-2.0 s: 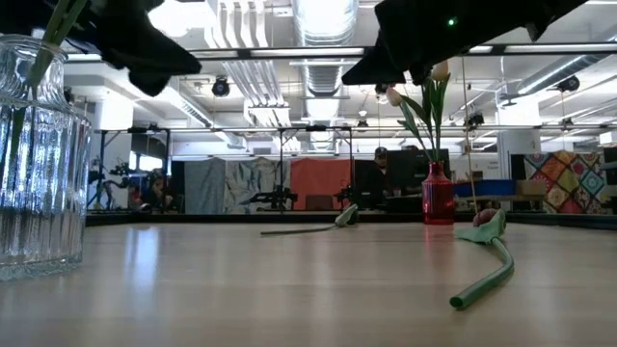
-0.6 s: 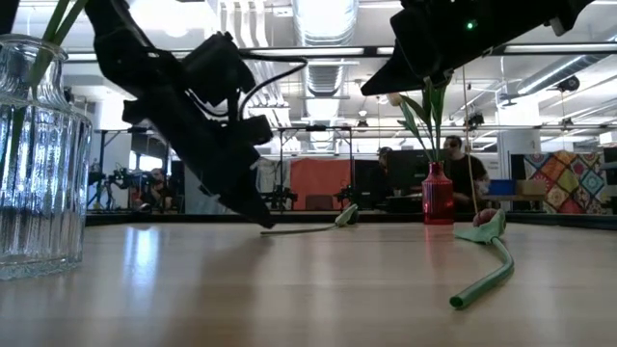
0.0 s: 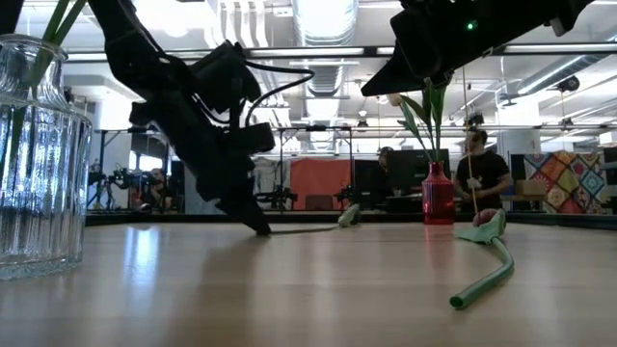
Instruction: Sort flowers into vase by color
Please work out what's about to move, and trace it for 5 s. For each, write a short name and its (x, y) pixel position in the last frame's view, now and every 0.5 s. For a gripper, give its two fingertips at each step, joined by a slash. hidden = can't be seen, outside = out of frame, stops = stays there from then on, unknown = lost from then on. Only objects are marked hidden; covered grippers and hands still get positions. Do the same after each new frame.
dark red tulip with green stem: (326, 225) (289, 227) (268, 227) (247, 227) (244, 227) (246, 227) (235, 182) (196, 109) (141, 26) (105, 10) (70, 7)
robot's left gripper: (258, 235)/(258, 235) (177, 227)/(177, 227) (139, 206)/(138, 206) (236, 161)/(238, 159) (262, 207)/(266, 209) (269, 226)/(272, 227) (268, 199)/(268, 199) (232, 56)/(232, 56) outside outside outside
robot's right gripper: (365, 91)/(365, 91) (366, 93)/(366, 93) (365, 91)/(365, 91) (364, 91)/(364, 91) (364, 91)/(364, 91) (364, 91)/(364, 91) (375, 110)/(375, 110) (374, 104)/(374, 104) (373, 103)/(373, 103) stops

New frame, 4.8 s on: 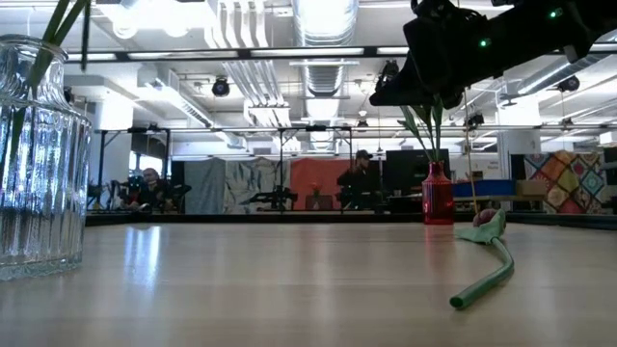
dark red tulip with green stem: (87, 10) (45, 4) (27, 7) (20, 9) (28, 12) (20, 13) (17, 19) (19, 28) (19, 37) (19, 47) (18, 56)

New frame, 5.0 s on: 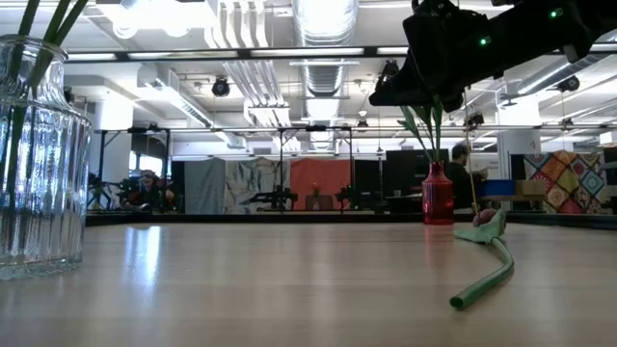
dark red tulip with green stem: (496, 245) (496, 245) (496, 245) (496, 245) (496, 245) (496, 245) (490, 228) (476, 186) (435, 129) (307, 41) (234, 34)
robot's left gripper: outside outside outside outside outside (135, 17)/(135, 17) (145, 21)/(145, 21) (145, 19)/(145, 19) (148, 30)/(148, 30) (160, 14)/(157, 10) (179, 8)/outside
robot's right gripper: (372, 99)/(372, 99) (371, 101)/(371, 101) (402, 129)/(402, 129) (439, 139)/(442, 145) (484, 160)/(495, 174) (490, 185)/(508, 197) (469, 217)/(495, 232) (458, 240)/(472, 246) (386, 93)/(386, 93) outside outside

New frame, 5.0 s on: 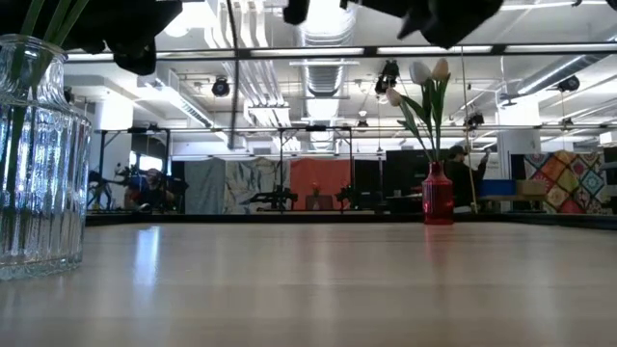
dark red tulip with green stem: (18, 56) (18, 56) (17, 56) (21, 56) (30, 56) (31, 56) (28, 56) (23, 56) stops
dark red tulip with green stem: (234, 34) (199, 26) (163, 18) (105, 11) (46, 13) (44, 17) (43, 20) (43, 22) (43, 24) (43, 26) (41, 30)
robot's left gripper: (179, 8)/outside (173, 17)/(162, 7) (167, 21)/(156, 11) stops

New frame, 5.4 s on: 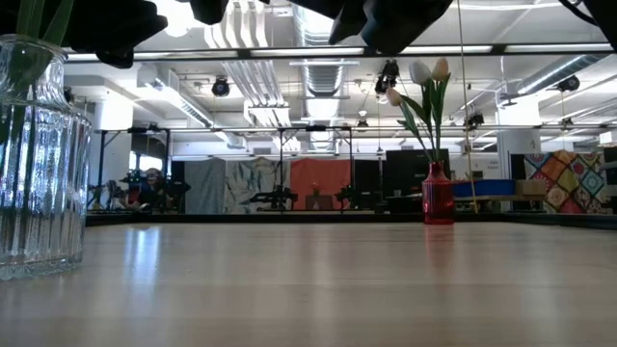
dark red tulip with green stem: (18, 56) (20, 56) (22, 56) (25, 56) (28, 57) stops
dark red tulip with green stem: (34, 34) (40, 41) (46, 47) (48, 52) (51, 55) stops
robot's left gripper: (165, 21)/(157, 13) (165, 21)/(156, 12) (165, 21)/(156, 12) (165, 20)/(156, 12) (165, 20)/(156, 12) (165, 24)/(157, 15) (185, 57)/(184, 56) (197, 77)/(197, 77) (180, 96)/(180, 96) (169, 92)/(169, 92) (166, 99)/(166, 99)
robot's right gripper: outside outside outside outside outside outside (314, 56)/(314, 56) (380, 77)/(380, 77) (440, 89)/(440, 89) (474, 84)/(474, 84) (473, 104)/(473, 104)

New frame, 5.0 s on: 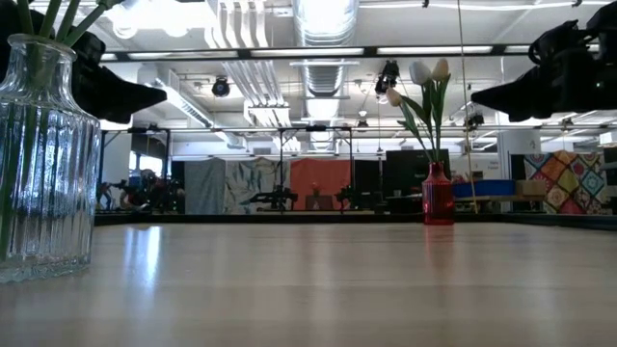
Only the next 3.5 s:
robot's left gripper: (166, 99)/(166, 99) (167, 105)/(167, 105) (169, 115)/(169, 115) (170, 118)/(170, 118) stops
robot's right gripper: (473, 104)/(473, 104) (470, 116)/(470, 116) (469, 123)/(469, 123) stops

